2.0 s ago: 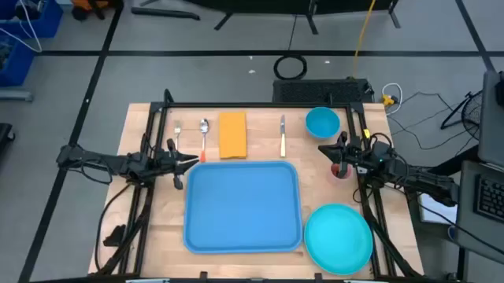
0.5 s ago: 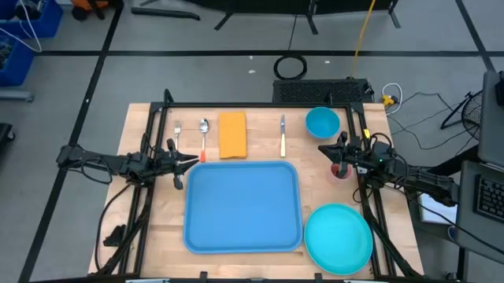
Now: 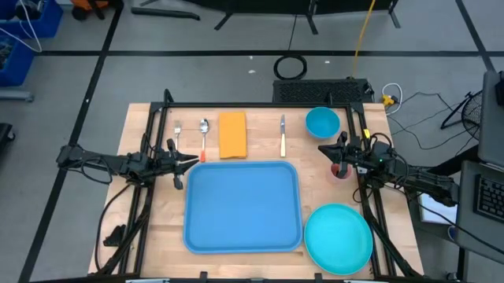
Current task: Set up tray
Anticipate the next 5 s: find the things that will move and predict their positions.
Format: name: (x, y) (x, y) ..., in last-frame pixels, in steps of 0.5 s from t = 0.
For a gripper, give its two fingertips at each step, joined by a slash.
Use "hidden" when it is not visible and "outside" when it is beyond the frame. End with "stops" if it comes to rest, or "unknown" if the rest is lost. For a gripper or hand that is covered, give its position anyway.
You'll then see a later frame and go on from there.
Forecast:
robot's right gripper: (318, 148)/(318, 148) (318, 148)/(318, 148) (319, 147)/(319, 147) (319, 147)/(319, 147) (322, 144)/(322, 144) (321, 141)/(321, 141) (349, 150)/(349, 150) (354, 162)/(359, 159) (353, 165)/(358, 161) (352, 168)/(357, 164) (345, 161)/(350, 158)

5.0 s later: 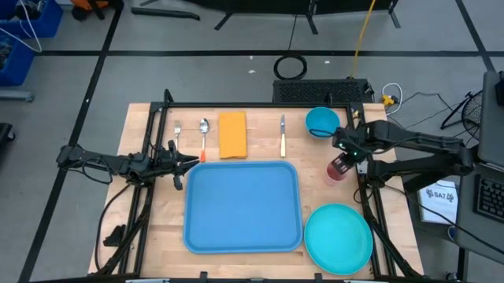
pink cup: (335, 174) (336, 173) (331, 171) (295, 171) (288, 175) (285, 173) (285, 172) (287, 171) (287, 172) stops
robot's right gripper: (345, 161)/(350, 158) (340, 167)/(345, 163) (334, 165)/(334, 165) (301, 162)/(301, 162) (292, 166)/(292, 166) (287, 163)/(287, 163) (294, 161)/(294, 161) (291, 162)/(291, 162) (289, 164)/(289, 164) (285, 168)/(287, 164) (280, 162)/(283, 156)

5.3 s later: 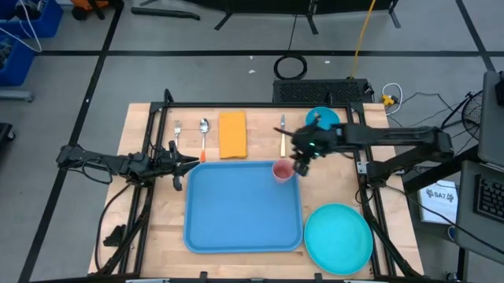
teal plate: (338, 239) (338, 239) (338, 239) (337, 239) (332, 238) (327, 237) (304, 233) (281, 229) (267, 227) stops
blue tray: (243, 207) (243, 207) (243, 207) (242, 207) (238, 205) (235, 204) (233, 204) (232, 204) (233, 205) (237, 208) (240, 210)
robot's right gripper: (290, 157)/(293, 151) (334, 195)/(337, 190) (338, 204)/(341, 199) (338, 205)/(341, 200) (339, 208)/(342, 203) (339, 208)/(339, 208) (324, 208)/(324, 208) (292, 201)/(292, 200) (271, 195)/(271, 195) (275, 197)/(275, 197) (276, 198)/(276, 197)

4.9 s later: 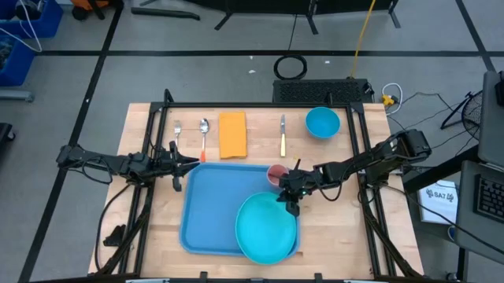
blue bowl: (322, 123) (322, 123) (322, 123) (322, 123) (322, 123) (322, 123) (322, 123) (322, 122) (322, 121) (305, 120) (280, 148)
robot's right gripper: (276, 198)/(276, 198) (274, 201)/(275, 197) (276, 196)/(277, 191) (282, 175)/(284, 170) (298, 141)/(302, 136) (313, 126)/(317, 122) (311, 128)/(315, 124) (310, 132)/(314, 127) (310, 133)/(314, 129) (301, 125)/(301, 125) (283, 170)/(283, 170)

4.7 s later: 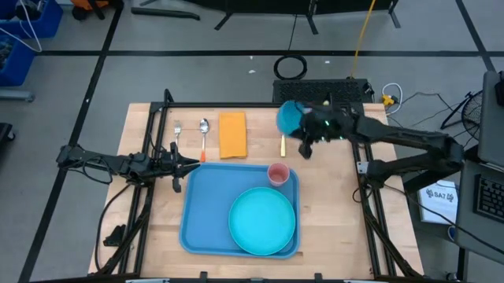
blue bowl: (293, 119) (272, 168) (264, 199) (268, 209) stops
robot's left gripper: (200, 162)/(200, 165) (200, 161)/(200, 164) (200, 160)/(200, 164) (200, 161)/(200, 164) (200, 161)/(200, 164) (200, 161)/(200, 164) (197, 154)/(198, 157) (190, 139)/(192, 141) (199, 133)/(201, 135) (201, 131)/(203, 133) (203, 129)/(205, 130)
robot's right gripper: (290, 133)/(290, 133) (278, 188)/(278, 188) (270, 219)/(270, 219) (271, 228)/(271, 228) (272, 230)/(272, 229) (269, 236)/(268, 233) (261, 216)/(260, 212) (308, 126)/(310, 123) (313, 137)/(314, 134) (318, 130)/(319, 128) (317, 132)/(319, 130)

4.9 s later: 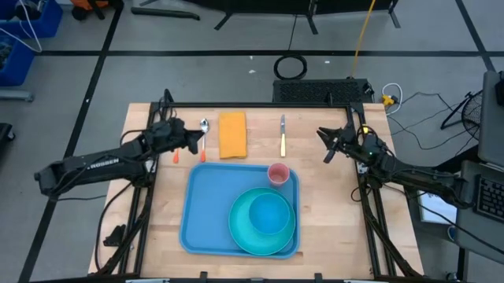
orange napkin: (232, 135) (232, 135) (232, 135) (232, 135) (233, 135) (234, 135) (234, 136) (235, 137) (233, 133) (229, 139) (226, 156)
robot's left gripper: (203, 131)/(204, 132) (203, 118)/(206, 119) (213, 112)/(220, 114) (216, 116)/(223, 116) (220, 115)/(228, 116) (222, 116)/(230, 118) (225, 120)/(228, 121) (226, 117)/(226, 117) (232, 113)/(232, 113) (225, 124)/(225, 124) (219, 145)/(219, 145)

